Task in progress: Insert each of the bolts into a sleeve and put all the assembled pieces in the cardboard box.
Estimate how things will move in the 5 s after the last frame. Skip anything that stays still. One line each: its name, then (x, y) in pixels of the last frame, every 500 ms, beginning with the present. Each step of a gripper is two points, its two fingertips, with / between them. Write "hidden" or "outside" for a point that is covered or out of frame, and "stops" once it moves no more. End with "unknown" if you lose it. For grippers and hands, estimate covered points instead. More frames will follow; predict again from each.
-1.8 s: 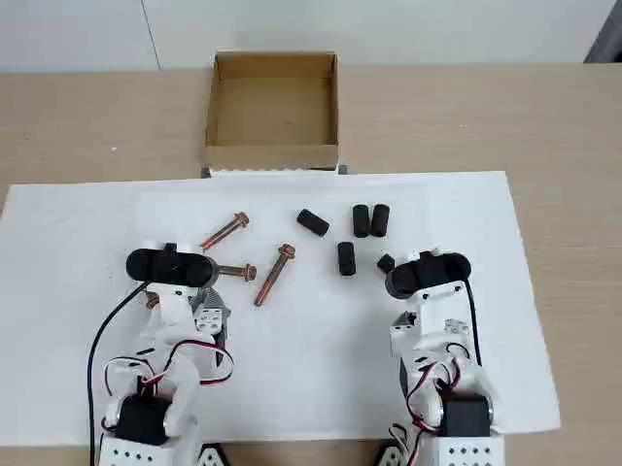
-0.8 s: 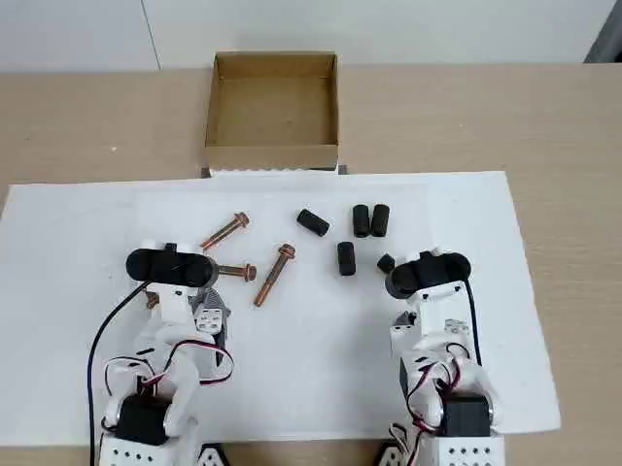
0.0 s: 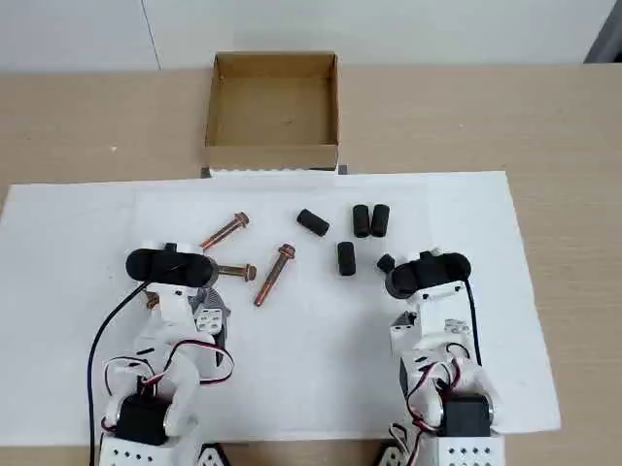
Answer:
left gripper: (194, 282)/(204, 284) (193, 276)/(204, 279) (187, 265)/(199, 268) (181, 255)/(193, 258) (157, 242)/(171, 244) (119, 263)/(132, 263) (121, 267)/(134, 269) (125, 277)/(138, 280) (127, 283)/(142, 286) (130, 286)/(147, 289) (137, 287)/(155, 292)
right gripper: (408, 295)/(419, 292) (408, 295)/(419, 292) (408, 295)/(419, 292) (408, 294)/(419, 292) (410, 291)/(421, 288) (420, 279)/(432, 276) (421, 255)/(433, 249) (389, 270)/(407, 257) (374, 279)/(397, 260) (380, 278)/(404, 258) (383, 278)/(404, 259)

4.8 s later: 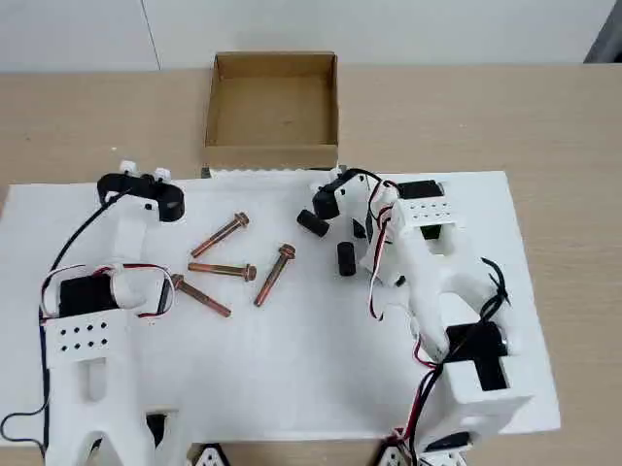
copper flange bolt: (224, 232) (224, 232) (224, 232) (224, 232) (224, 232) (224, 232) hidden hidden hidden hidden (231, 216)
black cylindrical sleeve: (393, 271) (396, 267) (401, 270) (409, 282) (411, 285) (411, 283) (411, 283) (412, 282) (413, 282) (417, 278) hidden
left gripper: (135, 290)/(153, 294) (140, 283)/(159, 288) (154, 265)/(174, 272) (181, 230)/(202, 239) (204, 216)/(227, 227) (214, 222)/(237, 236) (217, 223)/(237, 236) (220, 219)/(236, 229) (223, 214)/(235, 221) (228, 190)/(240, 196) (231, 198)/(243, 204)
right gripper: (381, 280)/(403, 260) (385, 275)/(405, 257) (391, 277)/(409, 260) (398, 288)/(417, 272) (401, 291)/(419, 275) (400, 290)/(419, 274) (401, 290)/(419, 273) (401, 289)/(420, 273) (402, 289)/(421, 272) (413, 281)/(433, 266) (423, 283)/(445, 272)

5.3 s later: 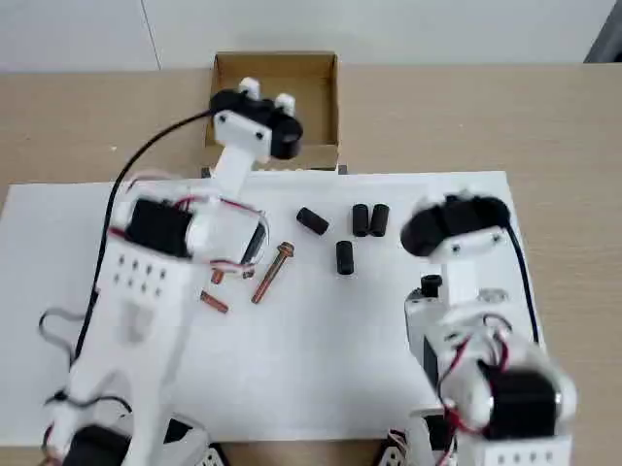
copper flange bolt: (226, 247) (236, 242) (248, 242) (264, 250) (278, 257) (281, 258) (290, 267) (303, 284) (311, 303) (319, 303) (335, 290)
black cylindrical sleeve: (431, 289) (387, 287) (352, 288) (330, 291) (312, 294) (312, 294) (312, 294) (312, 296) (311, 302) (318, 301) (335, 289)
left gripper: (227, 225)/(240, 230) (227, 222)/(241, 221) (232, 223)/(248, 218) (244, 230)/(262, 225) (256, 237)/(275, 232) (260, 236)/(279, 232) (269, 244)/(288, 240) (283, 262)/(303, 262) (288, 279)/(310, 290) (274, 268)/(302, 294) (230, 238)/(256, 243)
right gripper: (418, 293)/(443, 286) (374, 290)/(399, 282) (338, 289)/(363, 280) (315, 293)/(340, 282) (296, 296)/(322, 283) (296, 296)/(322, 283) (297, 297)/(322, 284) (298, 301)/(322, 287) (298, 305)/(321, 292) (304, 303)/(328, 291) (317, 286)/(344, 278)

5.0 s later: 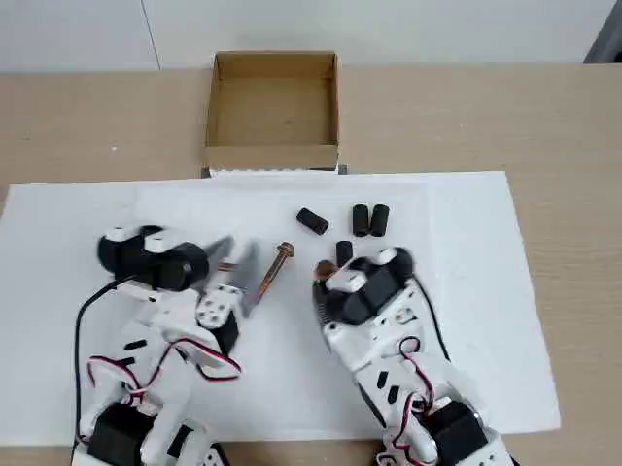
copper flange bolt: (335, 290) (361, 282) (341, 188) hidden hidden hidden hidden hidden hidden (323, 103) (323, 103)
black cylindrical sleeve: (335, 289) (361, 282) (340, 187) hidden hidden hidden hidden hidden hidden (323, 102) (323, 102)
left gripper: (230, 238)/(256, 243) (190, 252)/(202, 254) (201, 267)/(213, 270) (205, 273)/(217, 276) stops
right gripper: (317, 286)/(344, 278) (344, 280)/(371, 272) (327, 187)/(351, 180) (306, 123)/(327, 114) (295, 102)/(316, 92) (299, 100)/(323, 88) (308, 98)/(335, 85) (329, 140)/(356, 130) (353, 192)/(380, 186) (367, 222)/(394, 219) (369, 220)/(394, 218)

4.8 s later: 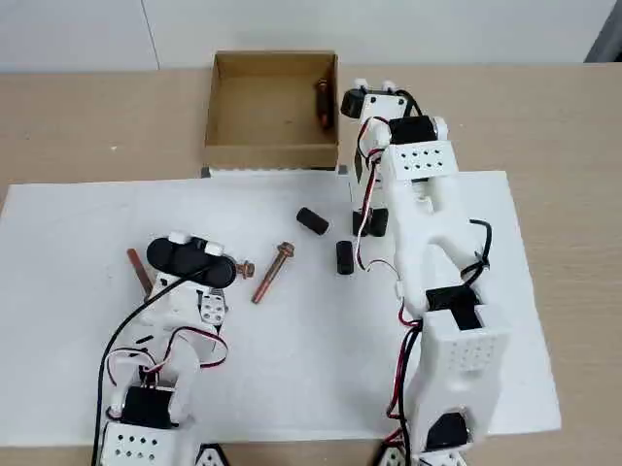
black cylindrical sleeve: (380, 220) (382, 220) (384, 219) hidden hidden hidden (439, 265) (457, 266) stops
black cylindrical sleeve: (361, 220) (353, 220) (345, 219) stops
left gripper: (205, 273)/(217, 276) (205, 273)/(217, 276) (205, 273)/(217, 276) (207, 273)/(218, 276) (204, 272)/(216, 276) (183, 263)/(196, 267) (163, 227)/(179, 231) (226, 236)/(245, 242) (262, 250)/(284, 261) (271, 254)/(290, 266) (273, 257)/(288, 267)
right gripper: (367, 219)/(394, 217) (370, 220)/(394, 218) (373, 220)/(395, 218) (384, 196)/(406, 195) (397, 190)/(419, 190) (415, 250)/(438, 253) (427, 265)/(451, 269) (445, 265)/(469, 271) stops

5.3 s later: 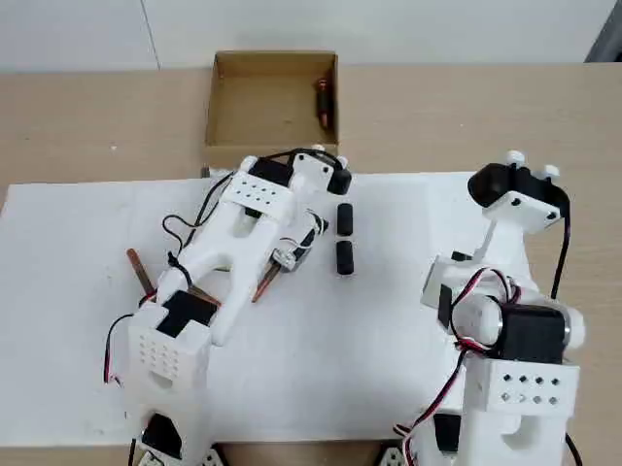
copper flange bolt: (273, 272) (261, 238) (248, 218) (232, 248) (227, 264) (233, 256) (257, 264) (266, 268) (288, 280) (298, 301) (306, 306)
black cylindrical sleeve: (460, 266) (467, 282) (469, 294) (442, 293) (384, 287) (315, 291) (301, 296) (301, 294) (301, 295) (303, 301) (304, 303)
left gripper: (274, 259)/(287, 267) (263, 220)/(276, 227) (248, 195)/(263, 200) (223, 223)/(241, 224) (211, 249)/(230, 245) (208, 241)/(230, 234) (230, 245)/(251, 239) (240, 249)/(260, 244) (264, 263)/(285, 260) (273, 279)/(296, 282) (274, 274)/(307, 293)
right gripper: (447, 265)/(471, 271) (452, 274)/(479, 277) (453, 283)/(482, 283) (426, 288)/(454, 284) (371, 285)/(397, 278) (303, 301)/(327, 285) (289, 307)/(314, 289) (289, 306)/(313, 286) (289, 307)/(313, 287) (291, 310)/(314, 291) (293, 312)/(316, 292)

